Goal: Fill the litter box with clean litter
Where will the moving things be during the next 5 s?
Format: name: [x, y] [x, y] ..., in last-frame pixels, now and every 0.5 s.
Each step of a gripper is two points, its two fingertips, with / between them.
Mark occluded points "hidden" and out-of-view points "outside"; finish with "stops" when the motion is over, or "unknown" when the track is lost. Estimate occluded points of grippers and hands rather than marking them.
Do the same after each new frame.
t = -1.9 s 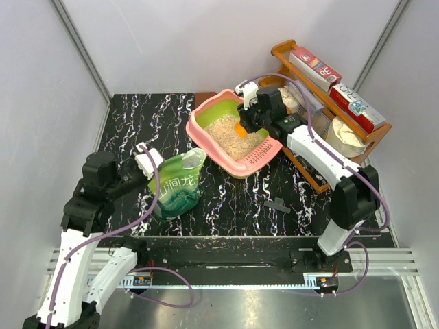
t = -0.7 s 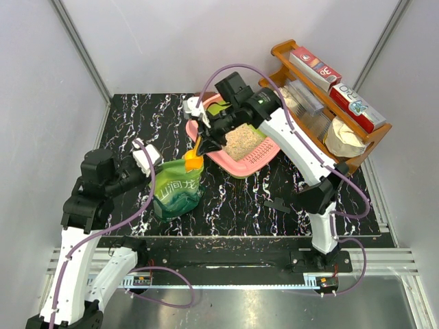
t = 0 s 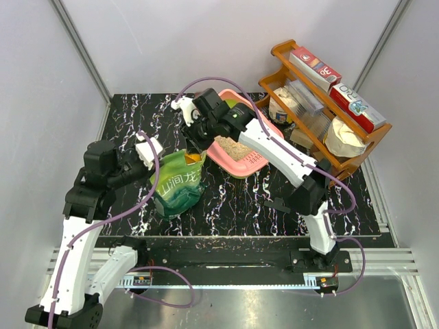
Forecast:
orange plastic scoop: [193, 154] hidden hidden [193, 156] [195, 152] [197, 148] [201, 144] [208, 139] [216, 135] [223, 119] [228, 113]
robot's right gripper: [190, 151]/[193, 147] [191, 158]/[194, 155] [186, 170]/[190, 167] [187, 163]/[189, 163] [203, 139]/[204, 142] [208, 137]/[208, 141] [215, 130]/[216, 134] [221, 134]/[222, 137] [227, 129]/[228, 133] [239, 110]/[239, 114] [241, 104]/[242, 107]

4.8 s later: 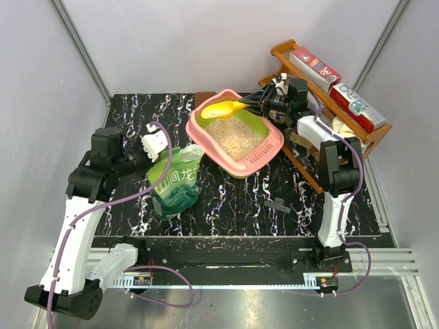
orange plastic scoop: [224, 110] [237, 119] [240, 118] [238, 119] [213, 132] [200, 146] [190, 156] hidden hidden hidden [183, 152]
green litter bag: [176, 181] [174, 181] [176, 181] [178, 182] [178, 182] [177, 183] [177, 184] [176, 186] [173, 187] [168, 190] [167, 190]
robot's left gripper: [160, 158]/[160, 158] [159, 158]/[159, 158] [160, 164]/[160, 164] [165, 158]/[170, 166] [171, 161]/[171, 161] [169, 164]/[169, 164] [166, 163]/[166, 163] [166, 165]/[166, 165] [168, 165]/[168, 165] [168, 164]/[168, 164] [162, 165]/[162, 165]
robot's right gripper: [239, 102]/[240, 106] [247, 111]/[250, 114] [237, 115]/[242, 115] [243, 111]/[247, 107] [222, 126]/[223, 121] [199, 150]/[199, 144] [185, 156]/[187, 152] [186, 164]/[190, 162] [178, 171]/[182, 169] [167, 169]/[170, 170] [188, 142]/[189, 145]

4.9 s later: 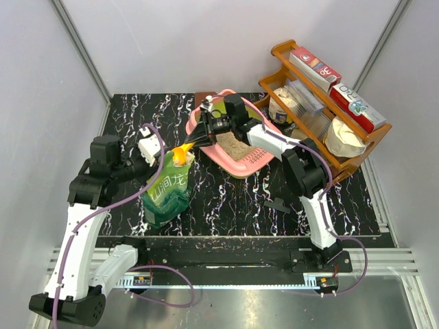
orange plastic scoop: [182, 153] [186, 148] [189, 144] [194, 146] [208, 135] [224, 120] [236, 111] [234, 113] [260, 125] [270, 146] [271, 165]
green litter bag: [167, 190] [167, 190] [166, 190] [165, 190] [166, 188] [166, 188] [166, 188] [168, 188] [176, 180] [183, 177] [186, 178]
robot's left gripper: [163, 166]/[163, 166] [160, 164]/[160, 164] [158, 166]/[158, 166] [157, 165]/[157, 165] [157, 165]/[157, 165] [156, 165]/[156, 165] [156, 164]/[156, 164] [160, 165]/[160, 165] [169, 159]/[169, 159] [181, 156]/[181, 156] [181, 157]/[181, 157]
robot's right gripper: [185, 144]/[187, 146] [196, 138]/[197, 141] [204, 129]/[205, 132] [206, 134]/[207, 138] [223, 123]/[223, 127] [241, 105]/[242, 109] [250, 106]/[251, 109] [238, 107]/[243, 106] [263, 130]/[267, 124] [286, 176]/[288, 170] [271, 182]/[279, 166]

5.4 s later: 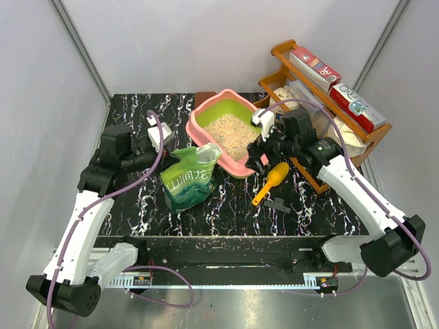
green litter bag: [189, 178] [190, 179] [192, 179] [196, 181] [201, 183] stops
robot's left gripper: [181, 158]/[181, 158] [180, 161]/[180, 161] [182, 159]/[182, 159] [188, 165]/[188, 165] [190, 165]/[190, 165] [190, 164]/[190, 164] [190, 164]/[190, 164] [187, 158]/[189, 162] [192, 124]/[197, 132] [214, 141]/[217, 146] [229, 159]/[229, 163]
robot's right gripper: [246, 165]/[260, 148] [219, 146]/[231, 139] [212, 154]/[215, 152] [222, 155]/[222, 155] [230, 158]/[238, 152] [242, 176]/[245, 161] [220, 183]/[220, 171] [217, 171]/[217, 171] [220, 170]/[220, 170] stops

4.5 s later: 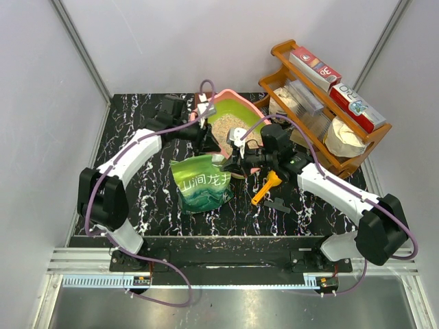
robot's left gripper: [219, 145]/[221, 150] [229, 160]/[230, 164] [229, 162]/[229, 165] [225, 157]/[226, 160] [225, 154]/[225, 157] [215, 148]/[216, 150] [195, 139]/[197, 142] [157, 148]/[161, 151] [160, 173]/[168, 184] [182, 172]/[189, 179] [185, 167]/[189, 170]
robot's right gripper: [220, 168]/[220, 168] [222, 168]/[222, 168] [225, 170]/[226, 165] [226, 171]/[230, 157] [226, 169]/[232, 154] [219, 166]/[222, 153] [221, 170]/[222, 160] [222, 167]/[222, 166] [221, 163]/[221, 163] stops

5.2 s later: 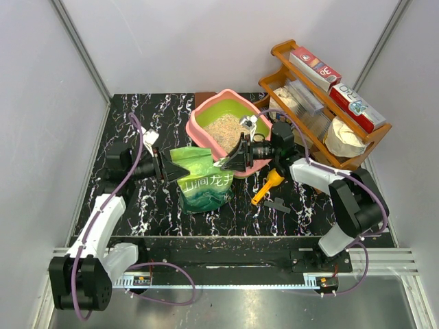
green litter bag: [202, 180] [202, 180] [206, 178] [205, 180] [208, 178] [209, 178] [210, 180] [211, 185] stops
robot's left gripper: [186, 168]/[189, 171] [186, 170]/[189, 172] [186, 163]/[186, 163] [183, 167]/[183, 167] [166, 159]/[172, 159] [190, 155]/[194, 172] [204, 164]/[205, 173] [205, 169]/[205, 169] stops
robot's right gripper: [221, 167]/[222, 162] [218, 167]/[218, 167] [222, 163]/[222, 163] [222, 164]/[222, 164] [225, 165]/[225, 165] [225, 164]/[225, 164] [226, 165]/[226, 165] [227, 165]/[227, 165] [239, 139]/[241, 139] [229, 164]/[229, 152] [225, 170]/[223, 159]

